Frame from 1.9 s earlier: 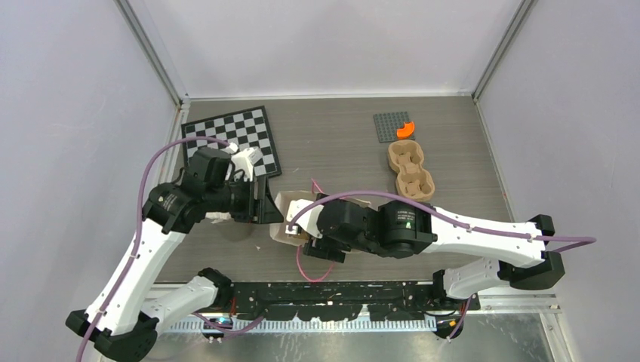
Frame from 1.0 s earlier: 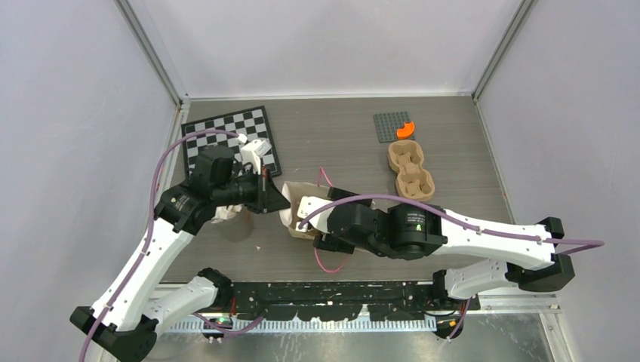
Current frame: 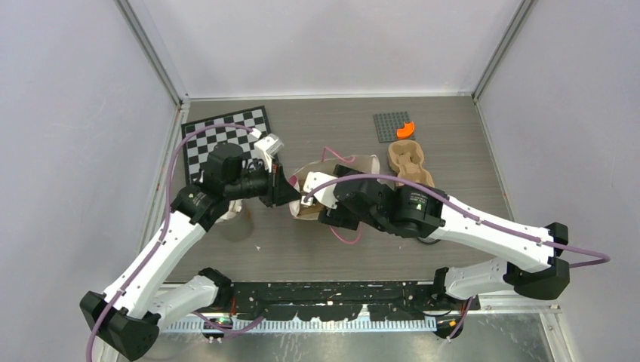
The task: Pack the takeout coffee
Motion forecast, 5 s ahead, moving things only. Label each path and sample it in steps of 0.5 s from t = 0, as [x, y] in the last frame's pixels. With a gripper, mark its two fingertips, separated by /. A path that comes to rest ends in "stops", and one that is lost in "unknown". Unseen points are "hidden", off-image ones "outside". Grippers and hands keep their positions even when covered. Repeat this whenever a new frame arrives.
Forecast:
robot's left gripper: [299, 193]/[301, 194] [282, 205]/[292, 210] [282, 206]/[295, 210] [288, 205]/[292, 206] [292, 212]/[292, 212] [293, 214]/[293, 214] [294, 214]/[294, 214] stops
robot's right gripper: [340, 209]/[349, 180] [335, 222]/[342, 193] [332, 225]/[338, 196] [332, 226]/[336, 197] [322, 216]/[325, 188] [325, 213]/[327, 186] [325, 214]/[325, 188] [322, 211]/[322, 186] [320, 210]/[320, 184] [321, 208]/[321, 182] [322, 208]/[324, 180]

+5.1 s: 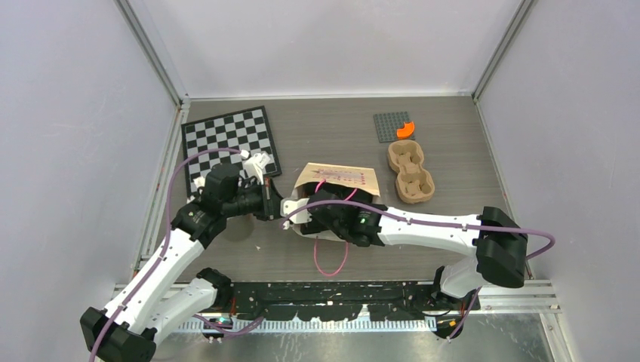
robot's right gripper: [322, 208]/[324, 181] [326, 215]/[328, 186] [327, 217]/[329, 187] [330, 213]/[333, 188] [329, 207]/[330, 198] [324, 204]/[324, 200] [319, 201]/[319, 198] [316, 199]/[317, 196] [316, 196]/[317, 192] [317, 193]/[318, 190] [318, 193]/[320, 188]

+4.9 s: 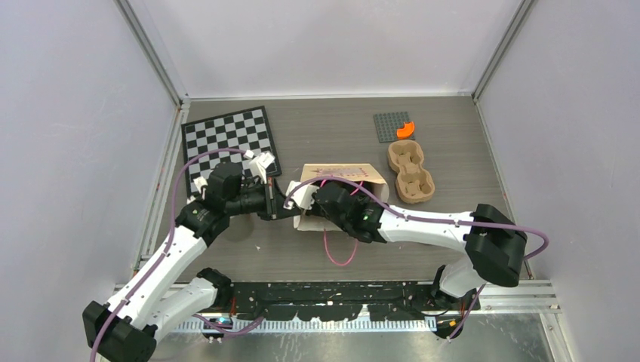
paper bag with pink handles: [341, 196] [342, 195] [343, 194] [344, 184] [343, 177] [341, 173] [336, 168] stops
coffee cup with black lid: hidden hidden [318, 195] [319, 192] [321, 188] [320, 184] [317, 178] [315, 173] stops
robot's left gripper: [300, 211]/[301, 211] [302, 212]/[303, 212] [304, 207]/[304, 207] [305, 195]/[306, 195] [305, 189]/[306, 189] [301, 184]/[303, 183] [295, 171]/[307, 167] [269, 146]/[296, 144] [202, 179]/[239, 173] [172, 206]/[196, 191] [187, 222]/[200, 210]
robot's right gripper: [317, 193]/[319, 189] [325, 193]/[328, 187] [331, 192]/[335, 185] [330, 190]/[335, 182] [324, 176]/[334, 165] [320, 160]/[340, 144] [330, 156]/[359, 138] [338, 157]/[370, 145] [339, 166]/[370, 155] [338, 172]/[367, 161] [338, 176]/[368, 165]

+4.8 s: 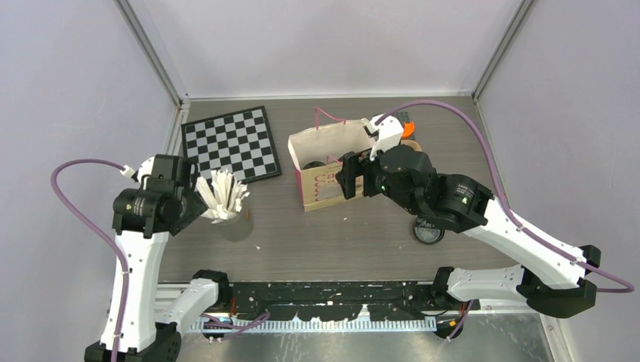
white wrapped straw: [213, 211] [213, 211] [213, 211] [211, 210] [198, 193] [207, 184] [225, 178] [224, 195] [222, 197] [225, 194] [245, 189]
robot's left gripper: [184, 221]/[198, 210] [190, 217]/[202, 206] [191, 215]/[199, 207] [189, 206]/[190, 206] [164, 188]/[164, 187] [173, 145]/[174, 145] [188, 163]/[188, 163] [190, 179]/[191, 179] [196, 182]/[196, 182] [205, 186]/[206, 186] [199, 190]/[216, 185]
robot's right gripper: [338, 175]/[367, 163] [339, 176]/[368, 164] [339, 176]/[368, 164] [339, 176]/[368, 164] [340, 174]/[369, 162] [356, 159]/[387, 149] [315, 169]/[339, 150] [263, 173]/[279, 146] [237, 198]/[244, 167] [226, 204]/[229, 188] [229, 194]/[230, 189]

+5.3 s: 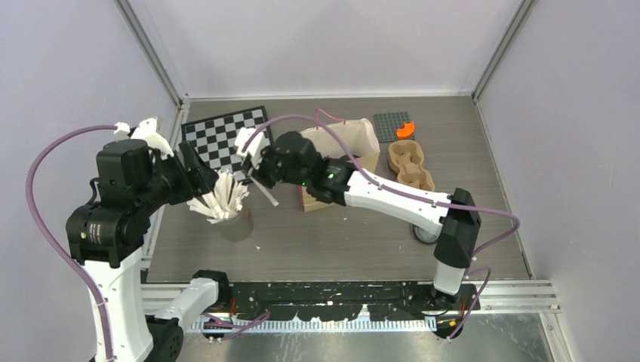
white wrapped straw: [259, 185] [267, 192] stops
robot's left gripper: [192, 180]/[217, 172] [205, 182]/[220, 176] [184, 186]/[211, 173] [165, 201]/[191, 187] [167, 205]/[193, 191] [172, 207]/[197, 193] [172, 208]/[198, 194] [172, 209]/[199, 197] [170, 215]/[198, 203] stops
robot's right gripper: [243, 171]/[245, 167] [258, 135]/[261, 130] [257, 170]/[263, 161] [261, 186]/[268, 177] [267, 195]/[274, 184] [270, 200]/[277, 189] [270, 201]/[277, 190] [255, 181]/[263, 172] [263, 194]/[270, 185] [265, 199]/[272, 189] [271, 204]/[277, 193]

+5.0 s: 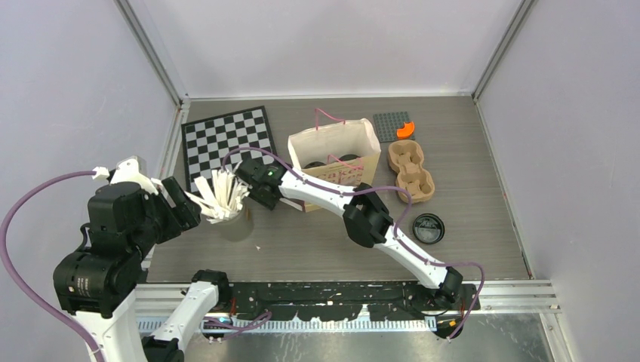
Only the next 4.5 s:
paper bag with pink handles: [334, 165] [334, 165] [334, 165] [337, 166] [339, 169] [339, 171] [342, 173] [353, 176] [356, 191] [349, 200]
white wrapped straw: [271, 195] [271, 193] [273, 178] [280, 160] [288, 146] [300, 127] [308, 113] [305, 112] [303, 120] [292, 138]
coffee cup with black lid: [315, 173] [315, 173] [315, 173] hidden hidden [323, 177] [323, 177] hidden hidden [337, 189]
second coffee cup with black lid: [349, 165] [349, 165] [349, 165] [349, 165] hidden hidden hidden hidden hidden [352, 212]
robot's left gripper: [171, 216]/[198, 204] [171, 215]/[198, 203] [174, 213]/[200, 200] [178, 211]/[202, 199] [185, 205]/[208, 192] [185, 204]/[208, 191] [186, 206]/[211, 194] [187, 208]/[212, 194] [189, 204]/[212, 191] [202, 184]/[223, 171]
robot's right gripper: [271, 204]/[277, 193] [274, 199]/[275, 198] [270, 178]/[271, 177] [281, 163]/[282, 162] [288, 148]/[289, 147] [304, 127]/[306, 126] [332, 146]/[334, 143] [325, 127]/[327, 125] [320, 136]/[321, 135] [307, 157]/[308, 156]

